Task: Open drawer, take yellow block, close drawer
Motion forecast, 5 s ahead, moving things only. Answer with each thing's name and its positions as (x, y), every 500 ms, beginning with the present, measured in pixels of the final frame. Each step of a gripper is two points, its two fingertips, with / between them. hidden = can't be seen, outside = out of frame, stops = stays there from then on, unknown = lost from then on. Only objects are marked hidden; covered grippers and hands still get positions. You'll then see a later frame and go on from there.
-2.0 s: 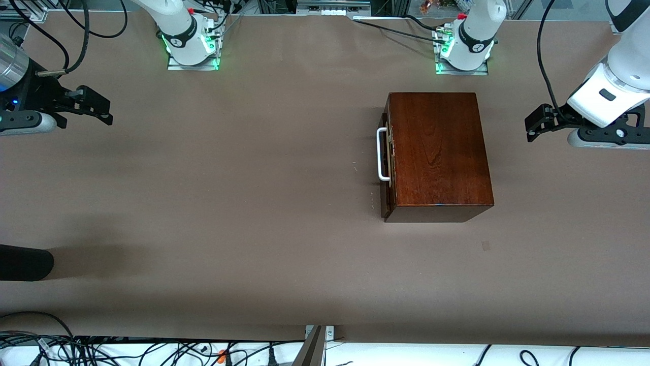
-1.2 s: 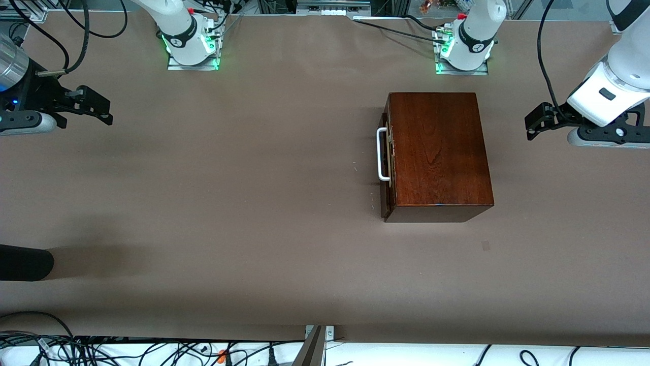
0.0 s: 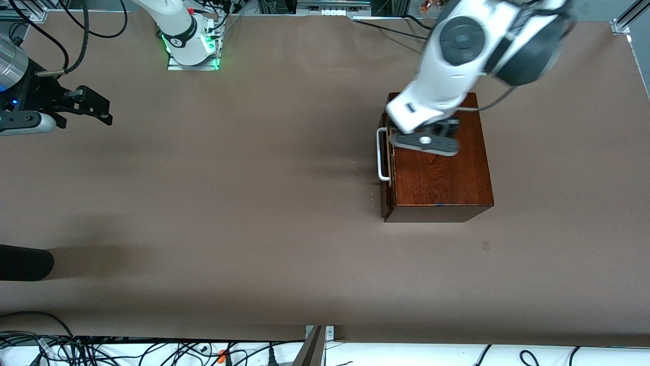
yellow block: hidden hidden hidden hidden hidden hidden (391, 138) (383, 138) (377, 138) (377, 138) hidden
robot's left gripper: (397, 132)/(432, 138) (355, 144)/(386, 150) (352, 149)/(382, 153) (356, 153)/(385, 156) (357, 153)/(385, 156) (350, 154)/(378, 155) (339, 154)/(367, 155) (330, 154)/(358, 154) (314, 150)/(343, 151) (317, 152)/(347, 152) (375, 157)/(410, 160)

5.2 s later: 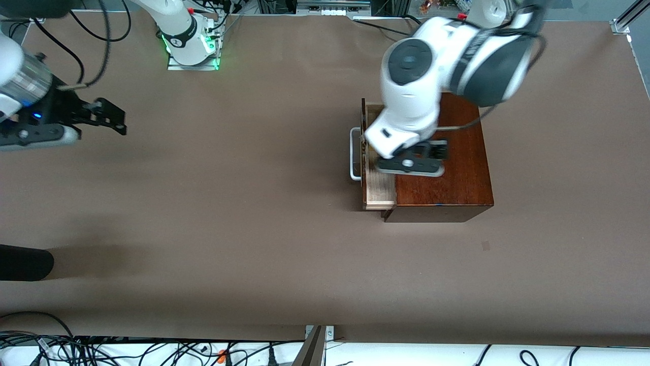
yellow block: hidden (377, 138) (377, 138) (377, 138) (377, 138) (377, 138) (377, 138) (377, 138) (377, 136) (372, 126) (329, 127)
robot's left gripper: (395, 159)/(432, 162) (475, 158)/(515, 165) (518, 157)/(560, 161) (519, 142)/(561, 145) (520, 141)/(562, 144) (520, 141)/(562, 145) (520, 141)/(562, 145) (521, 141)/(563, 145) (522, 141)/(563, 144) (518, 140)/(560, 144) (495, 115)/(533, 124)
robot's right gripper: (82, 136)/(124, 132) (169, 143)/(206, 131) (280, 139)/(306, 118) (338, 125)/(350, 100) (375, 128)/(376, 103) (380, 137)/(379, 112) (377, 142)/(376, 118) (375, 147)/(375, 127) (376, 145)/(376, 131) (375, 134)/(376, 118) (335, 131)/(341, 114)

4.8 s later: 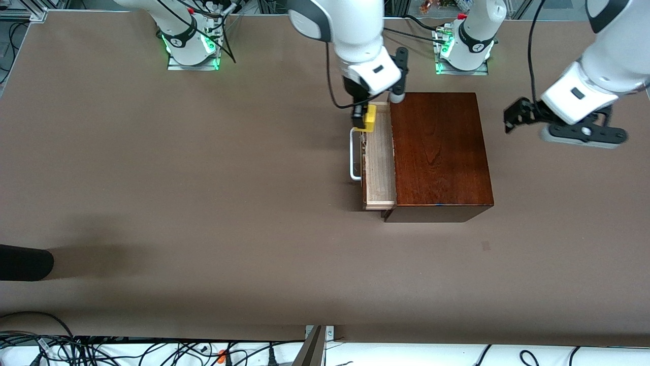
yellow block: (366, 118) (287, 138) (209, 158) (131, 177) (110, 192) (123, 202) (148, 199) (162, 195) (169, 193) stops
robot's left gripper: (508, 130)/(549, 135) (481, 111)/(515, 127) (409, 115)/(430, 141) (341, 128)/(351, 158) (323, 130)/(325, 157) (340, 137)/(340, 163) (362, 146)/(363, 173) (374, 150)/(374, 178) (365, 135)/(374, 164) (414, 116)/(443, 138) (496, 120)/(537, 136)
robot's right gripper: (362, 128)/(365, 111) (283, 148)/(294, 129) (173, 174)/(191, 156) (116, 183)/(138, 168) (93, 194)/(113, 184) (110, 205)/(128, 198) (140, 200)/(157, 196) (156, 196)/(172, 193) (160, 195)/(175, 192) (140, 200)/(168, 194) (115, 185)/(146, 178)

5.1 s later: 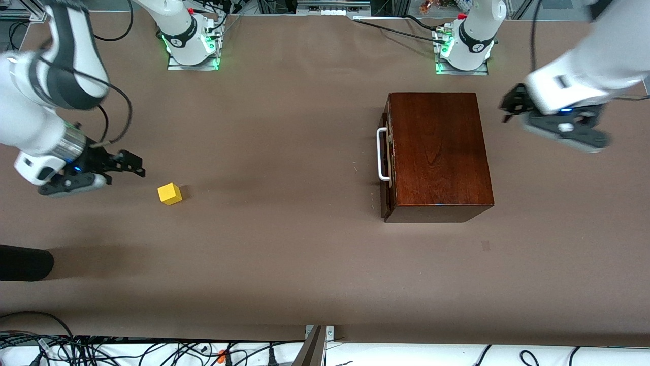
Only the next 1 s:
robot's left gripper: (507, 119)/(550, 134) (561, 124)/(607, 129) (555, 127)/(600, 132)
robot's right gripper: (111, 181)/(142, 174) (83, 146)/(119, 144) (70, 131)/(110, 128)

